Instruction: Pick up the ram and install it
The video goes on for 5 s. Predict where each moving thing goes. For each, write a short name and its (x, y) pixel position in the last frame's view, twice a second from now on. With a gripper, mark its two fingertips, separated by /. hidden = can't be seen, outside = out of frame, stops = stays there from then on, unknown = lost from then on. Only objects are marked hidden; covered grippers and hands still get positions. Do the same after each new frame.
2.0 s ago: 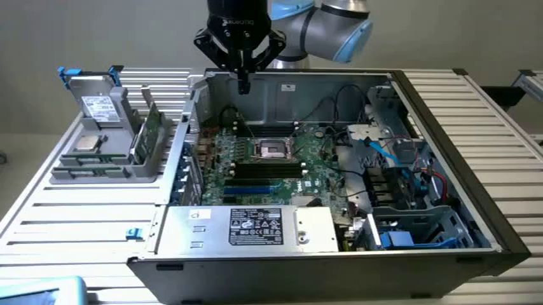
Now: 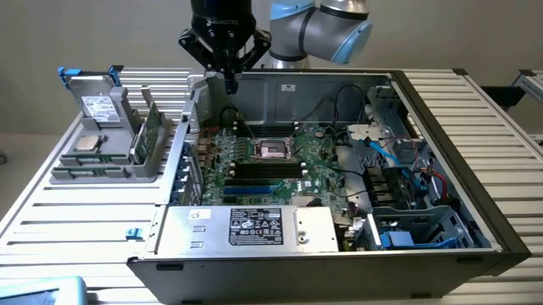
gripper: (233, 90)/(233, 90) (219, 90)/(219, 90) (205, 90)/(205, 90) (191, 91)/(191, 91) (177, 91)/(177, 91) (163, 90)/(162, 90) (149, 90)/(148, 90) (135, 90)/(134, 90) (120, 90)/(120, 90) (106, 91)/(106, 91) (93, 92)/(92, 92)

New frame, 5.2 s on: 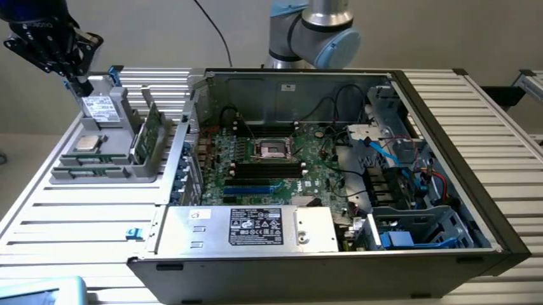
gripper: (87, 93)/(87, 93) (74, 94)/(73, 94) (61, 96)/(60, 95) (51, 94)/(50, 94) stops

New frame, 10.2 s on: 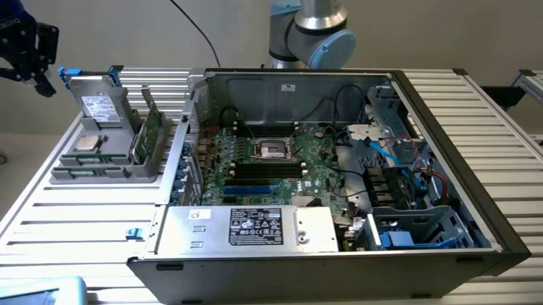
gripper: (48, 93)/(48, 94) (48, 93)/(48, 94) (48, 94)/(48, 94) (48, 94)/(48, 94) (48, 94)/(47, 94) (48, 94)/(47, 95) (48, 94)/(47, 95) (51, 90)/(43, 99) (56, 90)/(44, 102) (59, 94)/(48, 106) (65, 99)/(54, 110)

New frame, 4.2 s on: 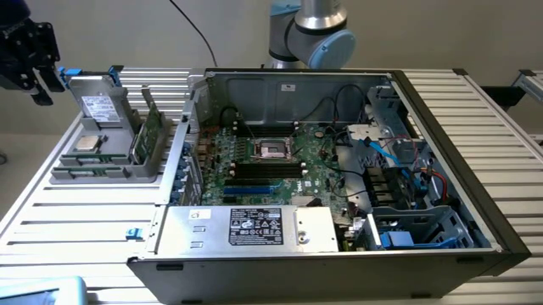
gripper: (57, 92)/(46, 103) (61, 96)/(50, 108) (67, 100)/(57, 112) (70, 104)/(60, 116) (72, 109)/(62, 121) (74, 113)/(65, 125) (75, 117)/(65, 129) (77, 121)/(68, 133) (80, 125)/(70, 136) (81, 128)/(72, 140) (83, 133)/(74, 145)

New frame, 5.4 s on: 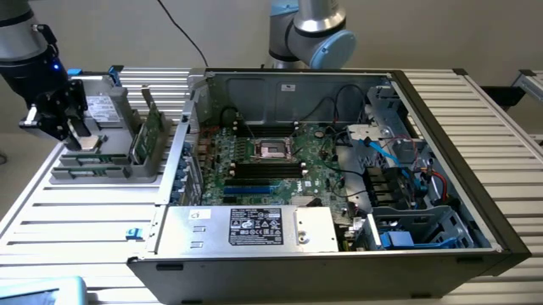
gripper: (84, 137)/(75, 149) (87, 140)/(78, 152) (89, 144)/(81, 156) (92, 149)/(84, 161) (95, 152)/(87, 164) (97, 155)/(89, 167) (99, 158)/(91, 171) (100, 161)/(93, 173) stops

